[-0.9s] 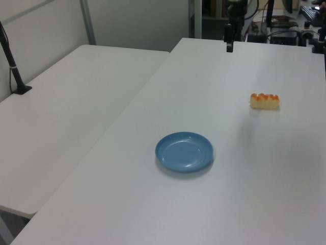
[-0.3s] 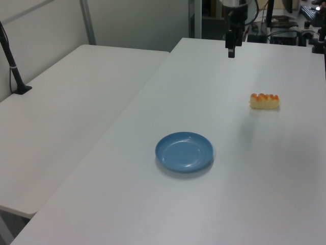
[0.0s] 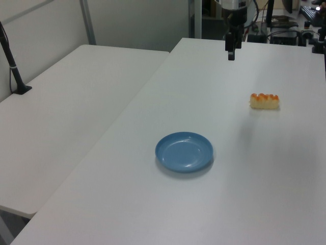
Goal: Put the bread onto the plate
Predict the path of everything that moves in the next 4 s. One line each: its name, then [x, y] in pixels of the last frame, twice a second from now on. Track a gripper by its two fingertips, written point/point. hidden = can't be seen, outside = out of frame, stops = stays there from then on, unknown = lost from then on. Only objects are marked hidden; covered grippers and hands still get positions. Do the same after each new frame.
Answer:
yellow bread with orange top: [264, 102] [264, 102] [264, 102] [264, 102] [264, 99] [243, 91] [207, 106] [194, 132] [190, 146]
gripper: [238, 49]/[232, 60] [240, 62]/[234, 74] [250, 80]/[249, 91] [261, 91]/[264, 104] [266, 96]/[268, 102] [245, 86]/[245, 88] [210, 103]/[210, 107] [196, 131]/[195, 136] [193, 132]/[190, 147]

